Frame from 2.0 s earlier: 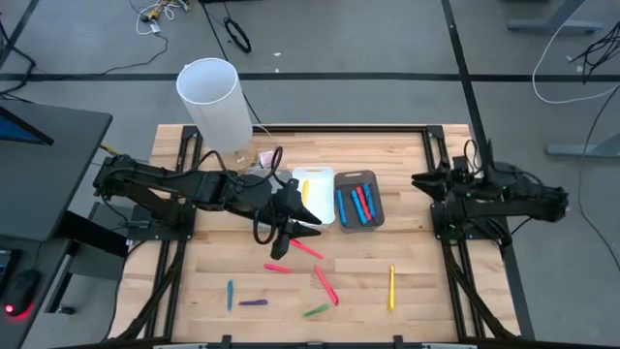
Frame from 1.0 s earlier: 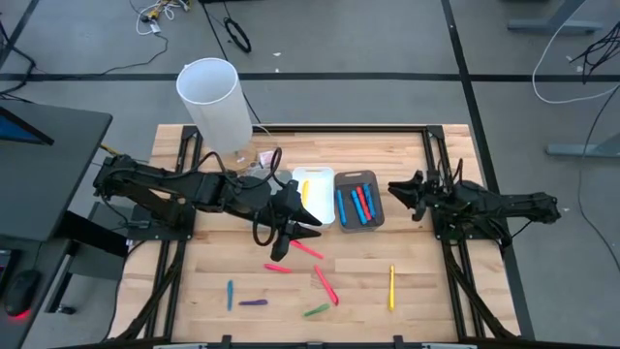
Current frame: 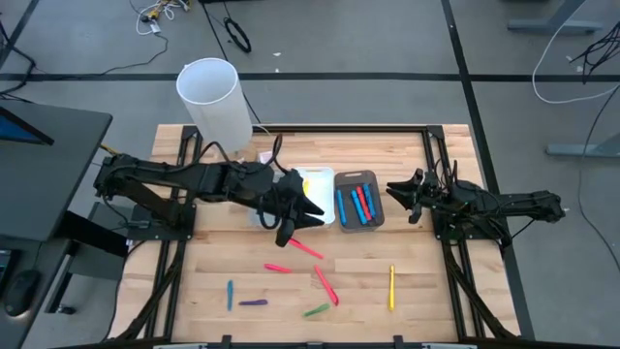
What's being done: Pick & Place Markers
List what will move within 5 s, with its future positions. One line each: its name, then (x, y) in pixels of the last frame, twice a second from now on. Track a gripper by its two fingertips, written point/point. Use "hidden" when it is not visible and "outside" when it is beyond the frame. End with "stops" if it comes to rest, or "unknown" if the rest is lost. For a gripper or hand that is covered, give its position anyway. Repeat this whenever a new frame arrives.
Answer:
robot's left gripper: (324, 213)/(324, 223) (308, 239)/(313, 248) (271, 274)/(283, 279) (244, 264)/(260, 270) (221, 272)/(239, 276) (216, 278)/(234, 281) (216, 279)/(233, 281) (219, 288)/(236, 290) (223, 295)/(239, 295) (223, 294)/(237, 295) (228, 295)/(236, 296)

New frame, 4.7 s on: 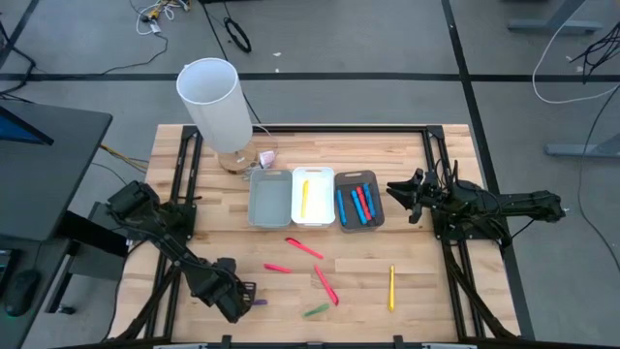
small teal-blue marker: hidden hidden hidden hidden hidden hidden (260, 237) (262, 219) (263, 199) stops
robot's left gripper: (224, 294)/(237, 295) (231, 296)/(235, 296) (236, 294)/(239, 294) (237, 297)/(240, 297) (232, 295)/(235, 296) (238, 283)/(241, 283) (255, 251)/(257, 251) (263, 218)/(265, 218) (263, 194)/(265, 194) stops

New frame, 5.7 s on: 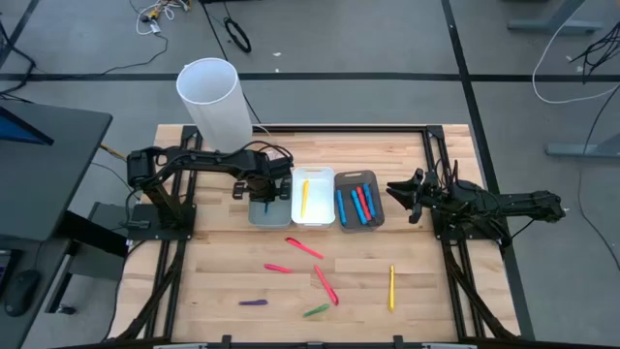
robot's left gripper: (266, 202)/(269, 202) (266, 202)/(269, 202) (262, 204)/(270, 204) (259, 204)/(273, 203) (262, 200)/(276, 200) (262, 196)/(275, 200) (253, 205)/(260, 214) (236, 213)/(239, 226) (229, 221)/(232, 236) (230, 244)/(228, 261) (234, 269)/(232, 286)

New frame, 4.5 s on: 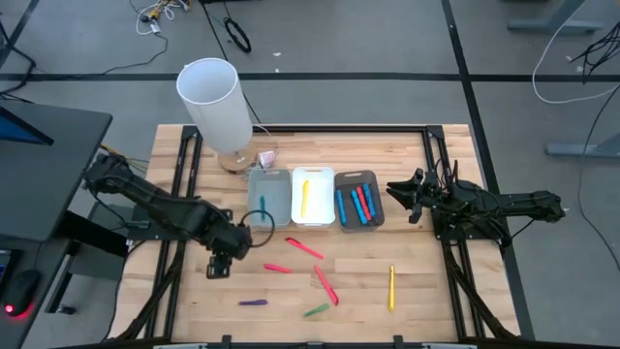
robot's left gripper: (230, 244)/(228, 261) (234, 269)/(232, 286) (239, 290)/(235, 309) (242, 289)/(239, 308) (246, 287)/(244, 305) (252, 293)/(250, 310) (252, 297)/(250, 314) (253, 293)/(252, 309) (255, 293)/(255, 299) stops

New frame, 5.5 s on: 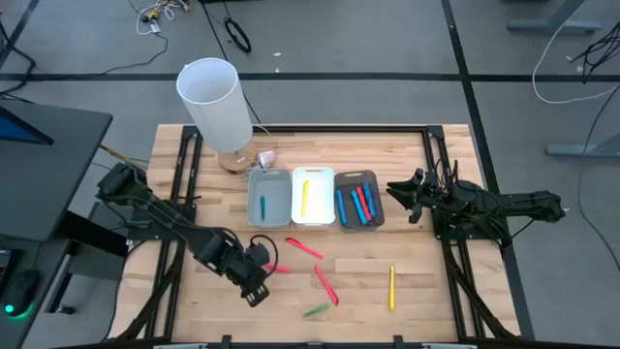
robot's left gripper: (257, 284)/(258, 286) (238, 269)/(240, 271) (239, 259)/(241, 260) (252, 234)/(255, 234) (262, 205)/(264, 205) (257, 192)/(260, 193) (261, 200)/(263, 200) (263, 202)/(266, 202) (270, 204)/(272, 204) (268, 206)/(272, 205) (264, 206)/(276, 205)

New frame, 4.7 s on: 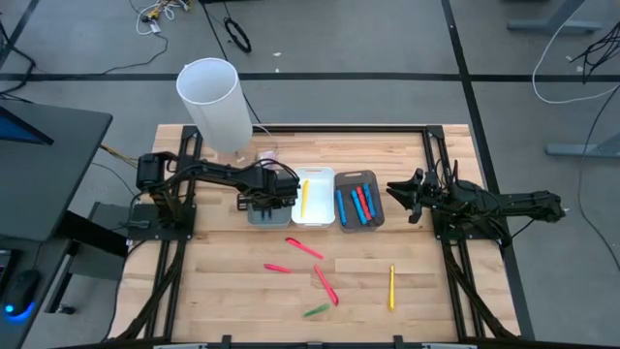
robot's left gripper: (267, 206)/(273, 205) (264, 206)/(278, 205) (270, 204)/(283, 208) (274, 199)/(281, 210) (271, 199)/(273, 213) (271, 214)/(270, 230) (267, 223)/(264, 240) (265, 224)/(262, 242) (280, 236)/(275, 254) (277, 244)/(273, 261) (280, 251)/(275, 267)

